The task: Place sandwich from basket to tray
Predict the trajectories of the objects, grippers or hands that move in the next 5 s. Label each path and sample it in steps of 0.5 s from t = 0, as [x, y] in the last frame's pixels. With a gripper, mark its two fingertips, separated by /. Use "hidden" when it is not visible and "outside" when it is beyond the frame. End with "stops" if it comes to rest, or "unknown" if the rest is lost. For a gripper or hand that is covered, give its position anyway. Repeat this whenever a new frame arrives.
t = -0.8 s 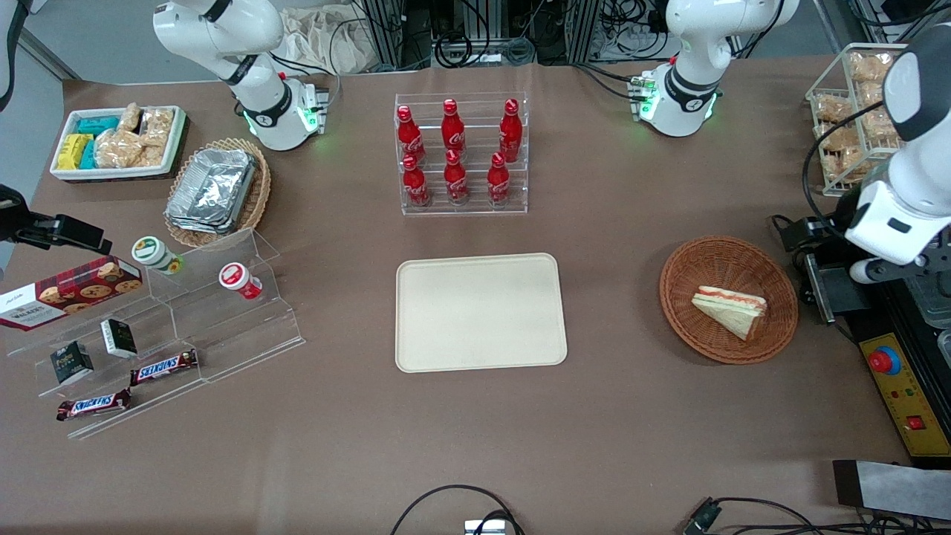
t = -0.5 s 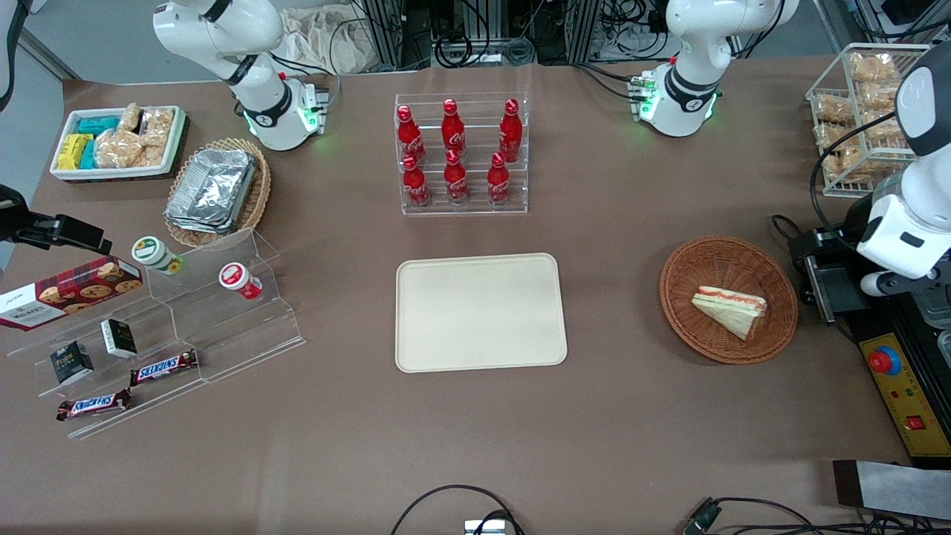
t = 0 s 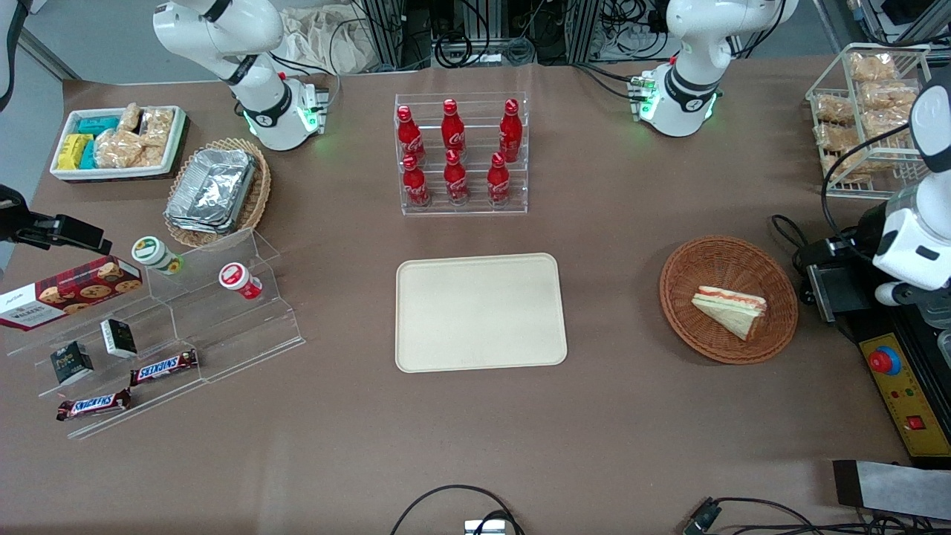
wrapped triangular sandwich: [730, 311] [730, 311] [730, 311] [730, 311] [730, 311] [730, 308] [743, 300] [738, 287] [687, 275] hidden hidden
gripper: [805, 260]/[859, 246] [793, 281]/[836, 260] [768, 301]/[803, 279] [754, 316]/[785, 294] [742, 322]/[770, 301] [733, 319]/[759, 298] [745, 314]/[757, 305] [796, 287]/[805, 283] [676, 277]/[688, 276] [571, 313]/[582, 313] [535, 320]/[544, 321]

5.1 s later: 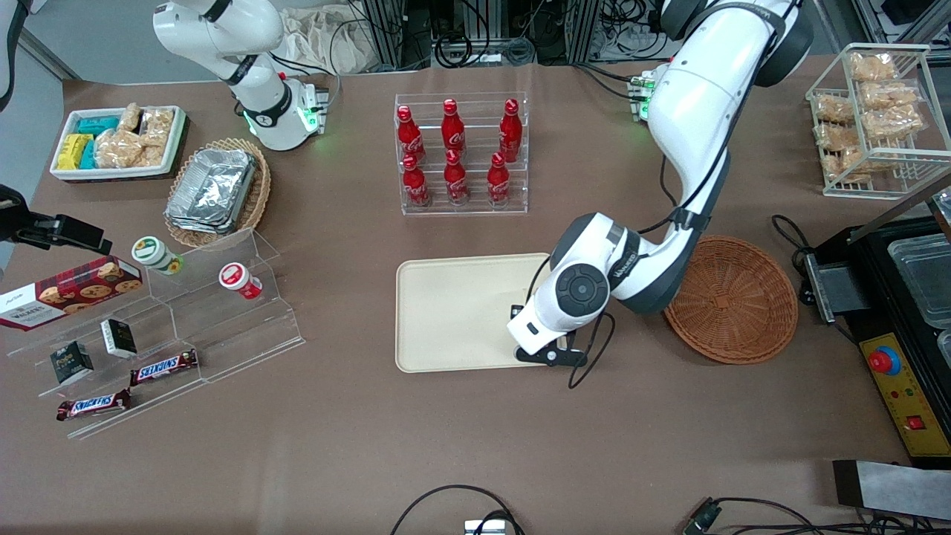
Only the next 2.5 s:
gripper: [533, 321]/[542, 322] [525, 313]/[534, 314] [537, 303]/[568, 305] [596, 291]/[645, 289] [666, 255]/[719, 254] [776, 251]/[833, 246]

